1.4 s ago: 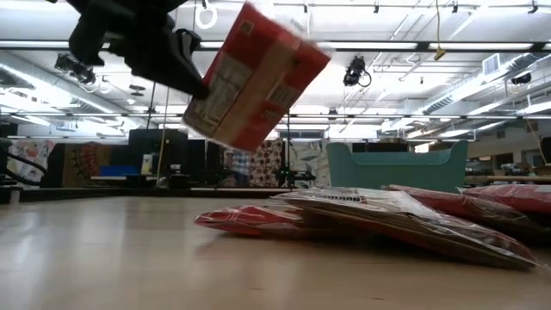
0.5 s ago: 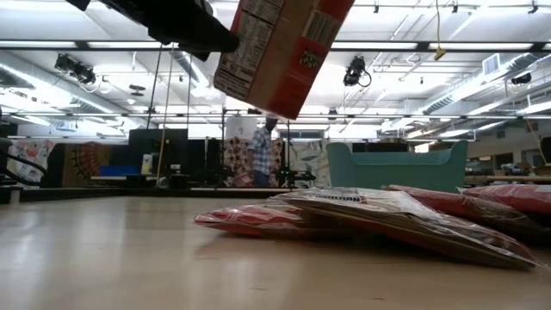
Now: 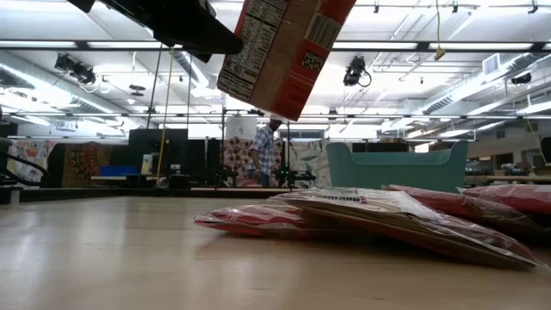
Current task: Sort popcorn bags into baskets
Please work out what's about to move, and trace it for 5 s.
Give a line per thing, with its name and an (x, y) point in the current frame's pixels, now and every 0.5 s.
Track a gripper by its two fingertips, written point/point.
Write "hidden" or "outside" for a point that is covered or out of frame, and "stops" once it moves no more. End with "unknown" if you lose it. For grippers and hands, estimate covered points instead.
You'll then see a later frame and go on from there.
red popcorn bag: (288, 38) (299, 34) (309, 30) (327, 48) (361, 93) (395, 128) (408, 145) hidden hidden hidden hidden
robot's left gripper: (245, 48)/(244, 48) (254, 16)/(254, 16) (246, 21)/(245, 19) (214, 30)/(206, 21) (204, 62)/(197, 56) (205, 64)/(198, 57) (210, 54)/(203, 47) (207, 50)/(199, 41) (206, 51)/(199, 40) (217, 73)/(211, 64) (229, 117)/(222, 112)
robot's right gripper: outside outside outside (324, 32)/(325, 31) (344, 84)/(346, 83) (383, 125)/(384, 123) (378, 145)/(382, 142) (333, 115)/(338, 114) (304, 76)/(306, 84) (302, 54)/(303, 63) (295, 84)/(297, 91)

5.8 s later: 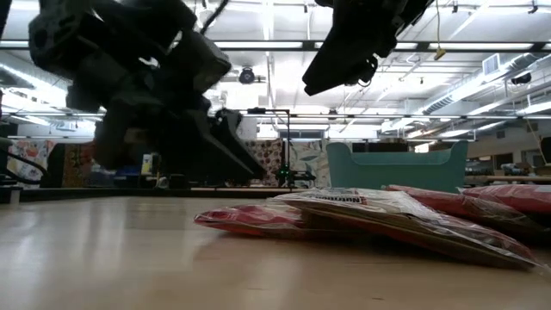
red popcorn bag: (274, 221) (281, 220) (224, 205) (221, 205) (221, 205) (222, 204) (225, 203) (226, 188) (225, 151) (251, 105) (285, 97)
robot's left gripper: (266, 174)/(256, 179) (275, 216)/(266, 223) (229, 182)/(222, 191) (188, 187)/(171, 200) (236, 167)/(225, 190) (258, 183)/(256, 211) (243, 217)/(238, 234) (233, 207)/(233, 208) (248, 96)/(248, 96) (270, 24)/(270, 24) (273, 19)/(272, 19)
robot's right gripper: (305, 83)/(307, 93) (307, 81)/(309, 91) (314, 86)/(315, 95) (315, 88)/(316, 96) (304, 85)/(306, 91) (303, 85)/(305, 91) (303, 83)/(304, 89) (302, 74)/(302, 81) (285, 63)/(283, 66) (271, 65)/(272, 70) (279, 79)/(279, 79)

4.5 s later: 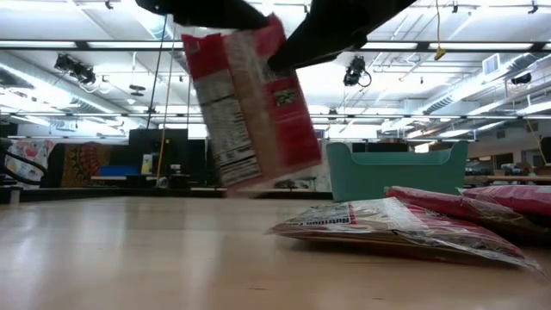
red popcorn bag: (251, 105) (285, 97) (319, 90) (353, 82) (380, 128) hidden hidden hidden hidden hidden hidden
robot's left gripper: (270, 24)/(270, 24) (273, 19)/(272, 19) (243, 14)/(237, 11) (221, 46)/(216, 44) (193, 26)/(188, 21) (192, 25)/(187, 19) (192, 28)/(187, 23) (193, 33)/(188, 28) (201, 33)/(194, 29) (262, 87)/(255, 85) (315, 136)/(307, 135)
robot's right gripper: (271, 65)/(272, 70) (279, 79)/(279, 79) (324, 67)/(324, 65) (350, 80)/(351, 77) (378, 119)/(378, 117) (386, 131)/(386, 125) (339, 95)/(343, 101) (403, 99)/(392, 112) (512, 144)/(496, 151) (513, 153)/(497, 155) (479, 142)/(466, 141)

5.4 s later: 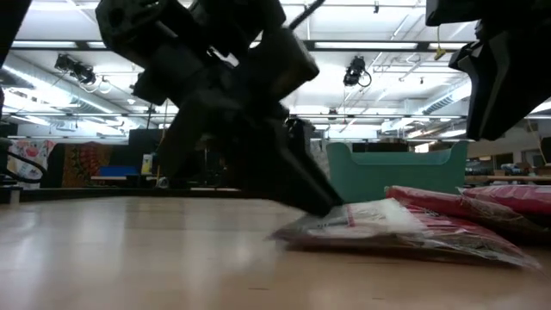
red popcorn bag: (403, 232) (306, 209) (300, 208) (301, 208) (300, 202) (296, 173) (307, 139) (327, 102) (323, 100) (324, 101) (329, 86)
robot's left gripper: (339, 204)/(330, 211) (287, 192)/(283, 200) (297, 183)/(286, 190) (307, 201)/(299, 228) (291, 214)/(288, 223) (282, 171)/(282, 172) (290, 79)/(289, 79) (310, 31)/(310, 31) (299, 19)/(297, 15) (253, 25)/(246, 18) (215, 18)/(207, 6)
robot's right gripper: (485, 138)/(472, 138) (478, 137)/(466, 136) (466, 134)/(456, 133) (462, 132)/(452, 131) (446, 123)/(438, 124) (367, 83)/(363, 83) (325, 65)/(323, 65) (322, 78)/(325, 77) (322, 89)/(323, 89) (324, 97)/(325, 97) (318, 74)/(319, 75)

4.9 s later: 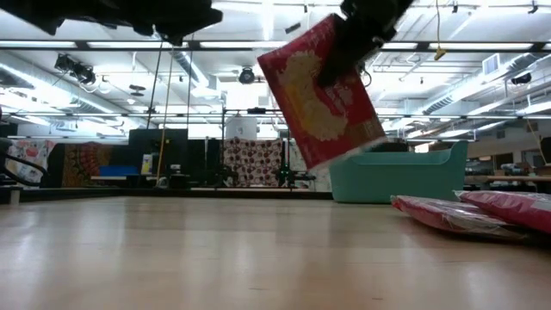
red popcorn bag: (322, 93) (355, 59) (400, 104) (398, 143) (396, 164) stops
red popcorn bag: (470, 218) (470, 218) (470, 218) (470, 218) (470, 218) (457, 217) (425, 216) (393, 215) (322, 210) (226, 203) (226, 203)
red popcorn bag: (520, 208) (520, 208) (520, 208) (520, 208) (520, 208) (511, 211) (490, 217) (469, 223) (388, 218) (266, 206) (266, 206)
robot's left gripper: (222, 15)/(215, 4) (206, 47)/(197, 36) (206, 47)/(197, 37) (206, 48)/(197, 37) (206, 47)/(197, 37) (206, 49)/(197, 39) (206, 48)/(197, 41) (205, 47)/(196, 40) (202, 62)/(192, 55) (173, 156)/(158, 165) (188, 180)/(169, 202)
robot's right gripper: (320, 84)/(321, 84) (350, 55)/(351, 55) (394, 100)/(394, 97) (391, 148)/(393, 144) (354, 125)/(360, 124) (360, 125)/(359, 133) (500, 164)/(486, 172) outside/(542, 215) (282, 170)/(285, 166) (287, 142)/(291, 137) (297, 129)/(301, 123)

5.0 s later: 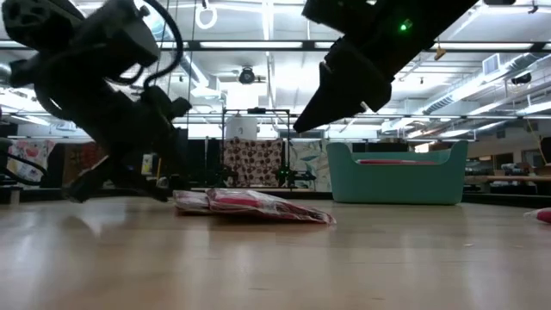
red popcorn bag: (226, 203) (227, 201) (249, 162) (278, 115) (294, 89) (300, 73) (319, 79) (331, 74) (340, 73) (364, 101) (385, 121)
red popcorn bag: (266, 206) (268, 206) (325, 209) (365, 211) stops
robot's left gripper: (188, 180)/(169, 202) (186, 205)/(179, 212) (203, 159)/(201, 161) (239, 120)/(238, 121) (249, 110)/(248, 110) (254, 103)/(252, 104) (241, 104)/(235, 105) (221, 116)/(212, 116) (207, 117)/(197, 117) (203, 62)/(195, 58) (183, 53)/(174, 48)
robot's right gripper: (297, 129)/(301, 123) (295, 122)/(300, 117) (307, 110)/(313, 105) (335, 84)/(341, 79) (320, 61)/(323, 51) (316, 68)/(319, 61) (331, 84)/(332, 82) (339, 66)/(340, 64) (345, 62)/(346, 61) (368, 88)/(369, 87) (384, 115)/(385, 113)

